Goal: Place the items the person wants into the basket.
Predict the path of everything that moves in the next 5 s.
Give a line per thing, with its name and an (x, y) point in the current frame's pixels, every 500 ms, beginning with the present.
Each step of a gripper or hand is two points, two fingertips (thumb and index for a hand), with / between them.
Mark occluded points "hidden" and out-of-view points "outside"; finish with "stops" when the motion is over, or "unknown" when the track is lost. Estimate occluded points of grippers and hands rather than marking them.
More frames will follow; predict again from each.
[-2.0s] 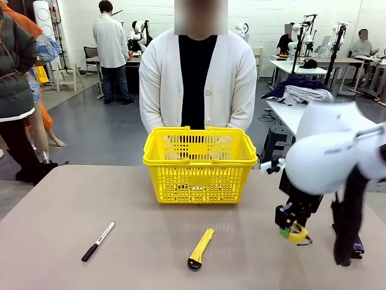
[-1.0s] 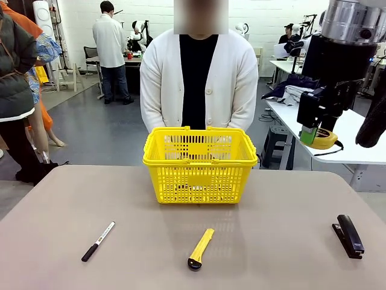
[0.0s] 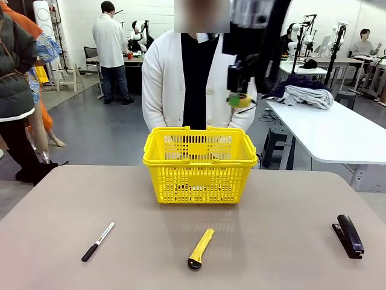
yellow tape measure: (241, 100) (218, 124) (209, 147) (211, 158) (215, 179) (219, 190) stops
robot's right gripper: (240, 97)/(231, 105) (213, 122)/(205, 129) (212, 144)/(204, 151) (216, 156)/(208, 164) (217, 154)/(207, 165) (217, 150)/(207, 162) (250, 119)/(237, 132) (326, 167)/(307, 178) (330, 174)/(311, 185) (348, 160)/(332, 174) outside

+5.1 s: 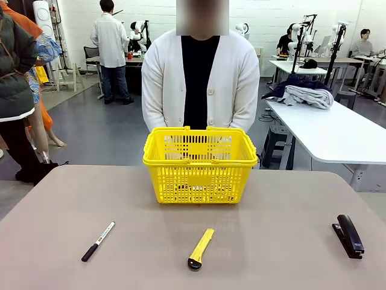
person's hand: outside outside outside (310, 176)/(334, 199) (308, 177)/(332, 200) (306, 175)/(330, 197) (303, 173)/(327, 194) stops
robot's right gripper: outside outside outside outside outside outside outside outside outside outside outside/(357, 185)

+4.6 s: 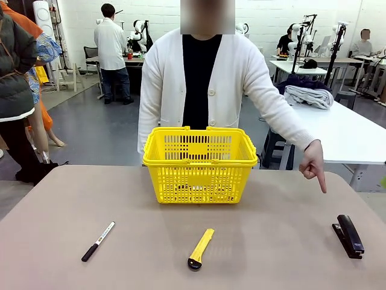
black stapler: (349, 237) (349, 237) (349, 237) (349, 237) (349, 237) (349, 238) (350, 237) (370, 189) (376, 151) (343, 127) (300, 107)
robot's right gripper: outside outside/(353, 185) (360, 213)/(329, 208) (357, 223)/(327, 217) (353, 235)/(330, 232) (353, 240)/(340, 239) (352, 240)/(342, 239) (370, 195)/(360, 195) (383, 149)/(372, 149) outside/(376, 148) (346, 116)/(340, 118)

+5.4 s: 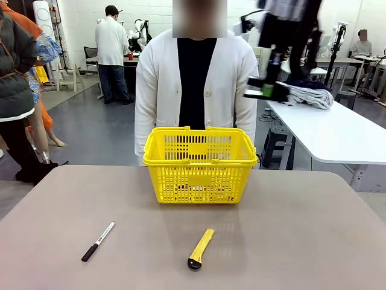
black stapler: (267, 90) (230, 108) (221, 116) (217, 124) (210, 138) (207, 152) (204, 167) (202, 177) (201, 181) stops
robot's right gripper: (265, 92)/(264, 96) (225, 114)/(226, 117) (221, 117)/(221, 121) (220, 119)/(221, 123) (209, 141)/(210, 145) (207, 162)/(209, 166) (205, 167)/(208, 174) (204, 162)/(209, 171) (215, 146)/(218, 158) (276, 150)/(274, 164) (315, 174)/(310, 187)

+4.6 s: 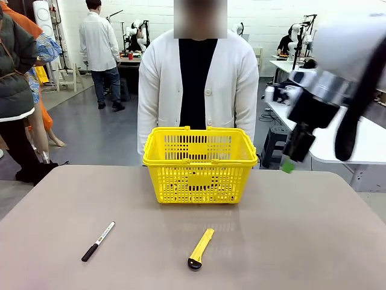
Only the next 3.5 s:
robot's right gripper: (289, 158)/(286, 173) (315, 174)/(310, 187) (309, 174)/(305, 187) (350, 138)/(353, 153) outside outside outside outside

